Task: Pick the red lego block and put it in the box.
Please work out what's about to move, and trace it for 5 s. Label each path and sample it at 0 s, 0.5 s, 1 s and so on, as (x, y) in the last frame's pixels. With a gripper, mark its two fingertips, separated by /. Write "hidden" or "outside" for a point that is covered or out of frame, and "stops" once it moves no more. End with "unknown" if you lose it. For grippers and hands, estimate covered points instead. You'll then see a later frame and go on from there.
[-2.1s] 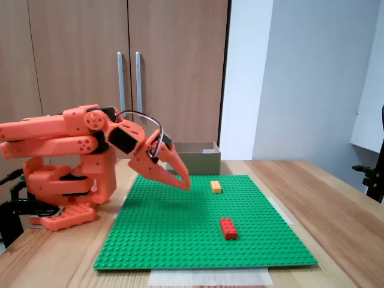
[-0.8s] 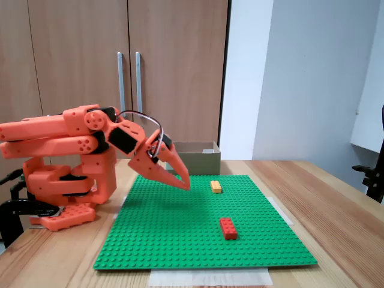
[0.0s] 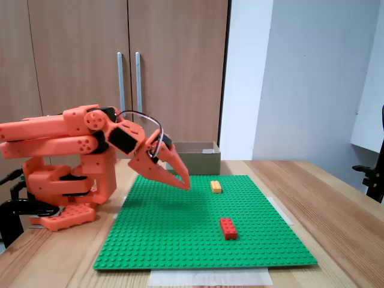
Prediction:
gripper: (186, 196)/(186, 196) (186, 196)/(186, 196) (186, 196)/(186, 196) (186, 196)/(186, 196) (186, 196)/(186, 196) (185, 192)/(185, 192) (191, 178)/(191, 178) (199, 178)/(199, 178) (206, 194)/(229, 190) (214, 207)/(242, 203) (213, 217)/(237, 215)

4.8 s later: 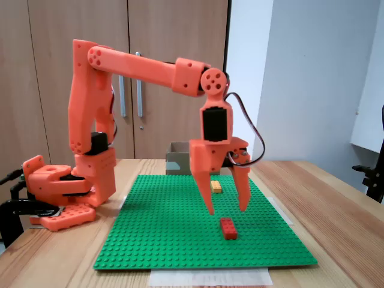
red lego block: (228, 229) (228, 229) (228, 229) (229, 229) (222, 224) (216, 187) (208, 151) (200, 129) (197, 126) (196, 133) (194, 143)
gripper: (216, 213)/(240, 210) (216, 220)/(240, 219) (216, 227)/(236, 226) (222, 228)/(236, 228) (218, 230)/(226, 230) (214, 206)/(223, 204) (208, 147)/(214, 144) (196, 131)/(201, 128) (197, 127)/(201, 124) (193, 134)/(196, 132) (192, 147)/(195, 145)

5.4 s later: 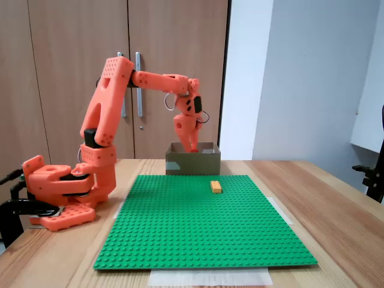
gripper: (191, 154)/(194, 152) (193, 158)/(196, 157) (191, 163)/(193, 161) (195, 159)/(200, 155) (203, 140)/(205, 138) (212, 119)/(212, 119) (214, 116)/(214, 116) (208, 125)/(208, 125) (196, 143)/(196, 143) (194, 156)/(194, 156) (195, 179)/(195, 179)

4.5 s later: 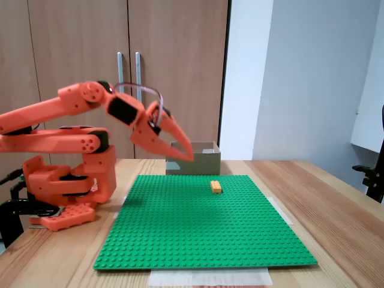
gripper: (194, 156)/(194, 156) (195, 179)/(195, 179) (190, 194)/(190, 194) (187, 196)/(187, 196) stops

